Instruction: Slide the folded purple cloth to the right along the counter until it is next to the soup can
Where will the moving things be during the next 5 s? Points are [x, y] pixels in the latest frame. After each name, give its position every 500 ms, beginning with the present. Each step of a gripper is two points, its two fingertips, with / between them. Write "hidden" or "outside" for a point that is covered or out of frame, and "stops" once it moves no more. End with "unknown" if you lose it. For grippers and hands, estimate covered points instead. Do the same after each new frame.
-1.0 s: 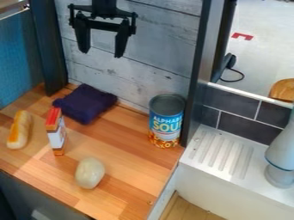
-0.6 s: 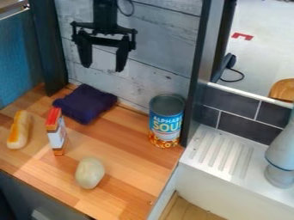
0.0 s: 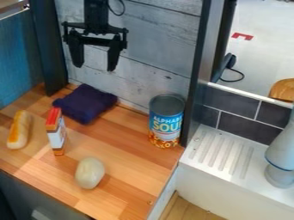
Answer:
folded purple cloth: [85, 103] [85, 103] [85, 103] [85, 103] [85, 103] [85, 104] [89, 106] [96, 111] [99, 113] [111, 119] [124, 124]
black robot gripper: [79, 67]/[111, 71] [79, 71]/[104, 74] [67, 81]/[90, 85] [67, 90]/[88, 93] [75, 97]/[95, 99] [72, 101]/[95, 104] [76, 103]/[99, 107] [85, 107]/[107, 113] [87, 108]/[109, 115] [102, 113]/[122, 121] [116, 117]/[136, 127]

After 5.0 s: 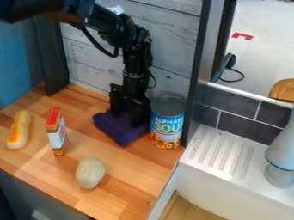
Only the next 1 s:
alphabet soup can: [167, 122] [165, 119] [162, 118]
black robot gripper: [116, 117]/[136, 127] [116, 104]/[137, 111] [95, 69]/[120, 76]

